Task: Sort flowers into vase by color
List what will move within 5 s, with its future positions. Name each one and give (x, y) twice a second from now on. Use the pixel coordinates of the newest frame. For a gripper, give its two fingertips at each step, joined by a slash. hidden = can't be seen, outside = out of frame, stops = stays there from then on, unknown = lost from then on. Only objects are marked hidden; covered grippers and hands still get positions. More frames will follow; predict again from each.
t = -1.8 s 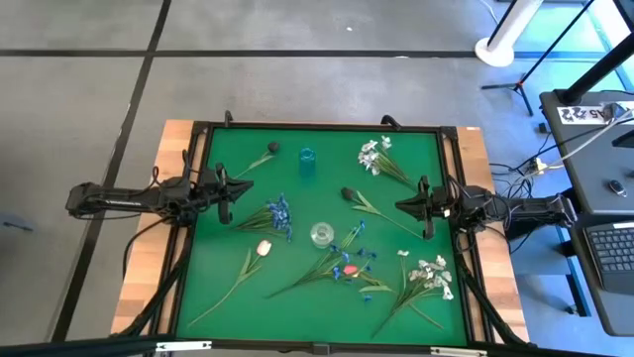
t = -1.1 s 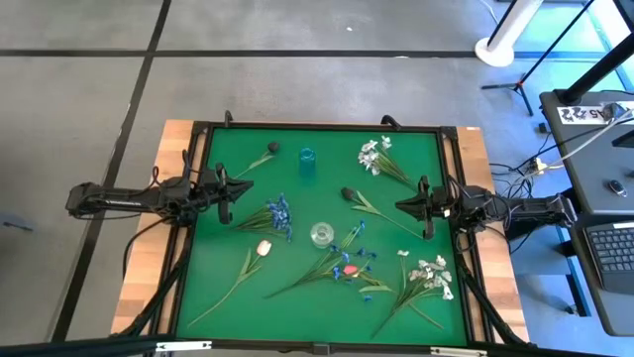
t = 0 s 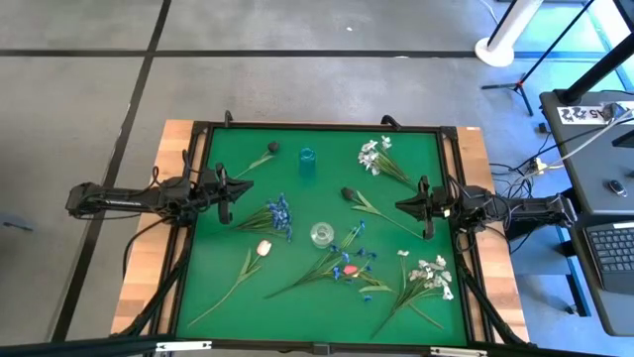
white flower bunch: (388, 166) (388, 166) (388, 166) (388, 166) (388, 166) (388, 166) (388, 166) (388, 166) (387, 167) (385, 168) (374, 149)
robot's right gripper: (395, 207)/(395, 205) (395, 207)/(395, 205) (395, 207)/(395, 205) (395, 207)/(395, 205) (395, 207)/(395, 205) (401, 188)/(401, 187) (401, 172)/(402, 170) (405, 182)/(414, 173) (393, 182)/(404, 172) (396, 186)/(404, 179) (389, 172)/(389, 171)

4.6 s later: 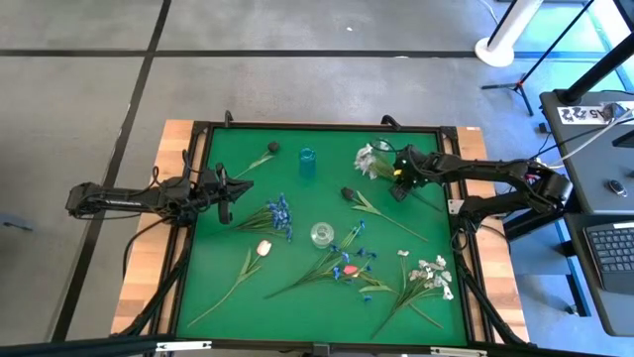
white flower bunch: (384, 169) (372, 144) (358, 121) (362, 147) (324, 108) (312, 97) (301, 98) (295, 107) (289, 118) (289, 125) (296, 127)
robot's right gripper: (397, 185)/(402, 179) (386, 166)/(387, 165) (366, 149)/(366, 148) (354, 162)/(355, 160) (319, 130)/(319, 128) (309, 115)/(310, 113) (301, 116)/(301, 115) (296, 127)/(297, 126) (297, 131)/(298, 127) (300, 136)/(302, 125) (332, 148)/(335, 136)

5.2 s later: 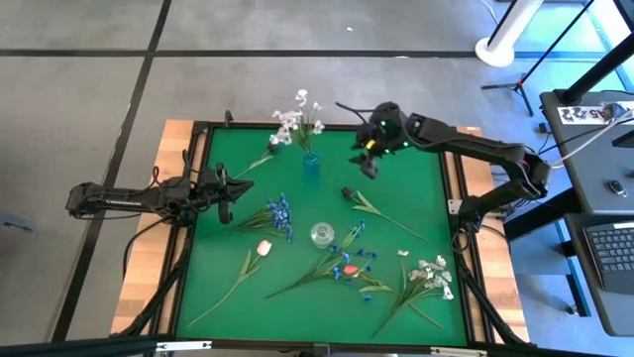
dark tulip: (372, 209) (372, 209) (372, 209) (372, 209) (371, 205) (370, 186) (368, 166) (361, 157) (346, 163) (346, 164) (346, 168)
robot's left gripper: (253, 184)/(253, 184) (253, 184)/(253, 184) (253, 184)/(253, 184) (253, 185)/(253, 185) (254, 187)/(254, 187) (254, 187)/(254, 187) (253, 186)/(253, 186) (250, 193)/(250, 193) (295, 192)/(295, 193) (337, 171)/(340, 181) (347, 172)/(350, 183)
robot's right gripper: (350, 163)/(353, 152) (383, 202)/(386, 189) (389, 218)/(393, 206) (386, 223)/(391, 212) (387, 221)/(392, 210) (388, 212)/(389, 211) (378, 185)/(378, 185) (366, 176)/(366, 176) (351, 181)/(351, 181) stops

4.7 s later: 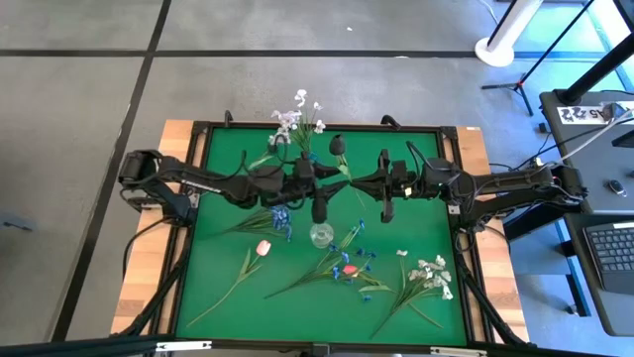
dark tulip: (345, 166) (348, 170) (345, 169) (338, 171) (327, 174) (313, 187) (306, 195) (305, 194) (311, 202) (317, 206) (320, 205)
robot's left gripper: (345, 171)/(348, 182) (347, 173)/(350, 185) (344, 180)/(347, 192) (344, 167)/(347, 178) (343, 177)/(343, 178) (321, 194)/(321, 194) (313, 199)/(313, 199) (312, 196)/(312, 196) (314, 213)/(314, 213) stops
robot's right gripper: (350, 183)/(350, 183) (351, 183)/(351, 183) (350, 185)/(350, 184) (346, 186)/(346, 186) (344, 187)/(344, 187) (365, 185)/(364, 172) (368, 188)/(368, 173) stops

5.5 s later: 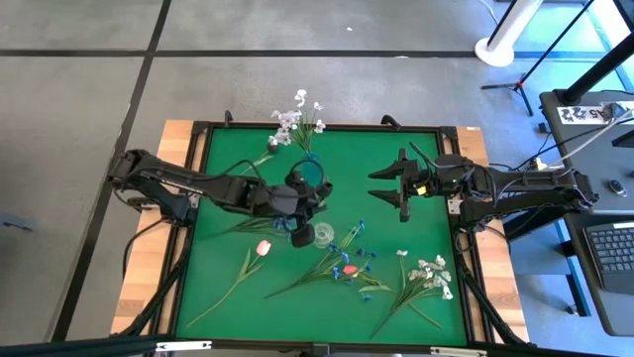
blue cornflower bunch: (329, 266) (329, 266) (329, 266) (329, 266) (329, 266) (329, 266) (330, 270) (329, 267) (328, 256) (329, 245) (333, 234)
robot's left gripper: (325, 207)/(325, 208) (317, 210)/(319, 221) (288, 205)/(292, 222) (284, 249)/(285, 267) (302, 271)/(304, 287) (300, 273)/(302, 286) (291, 282)/(291, 282) (293, 271)/(293, 272) (287, 274)/(287, 274) (314, 279)/(314, 279) (329, 230)/(329, 230)
robot's right gripper: (368, 191)/(369, 177) (368, 190)/(369, 176) (384, 184)/(384, 168) stops

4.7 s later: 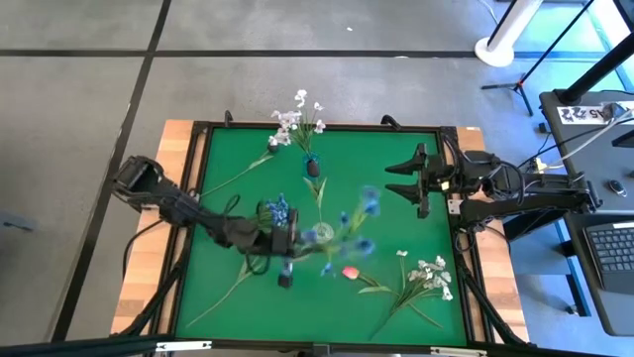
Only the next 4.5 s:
blue cornflower bunch: (330, 240) (335, 229) (340, 219) (344, 212) (341, 223) (344, 227) stops
robot's left gripper: (324, 249)/(324, 249) (332, 227)/(332, 227) (337, 227)/(337, 227) (327, 222)/(327, 224) (320, 221)/(322, 231) (294, 221)/(298, 234) (284, 233)/(287, 247) (284, 233)/(287, 246) (284, 233)/(287, 246) (286, 227)/(289, 240)
robot's right gripper: (385, 186)/(385, 171) (385, 187)/(385, 172) (385, 188)/(385, 173) (385, 189)/(385, 174) (385, 189)/(385, 174) (386, 189)/(387, 174) (417, 195)/(419, 184) (417, 242)/(419, 231) (411, 298)/(407, 283) (413, 301)/(409, 287)

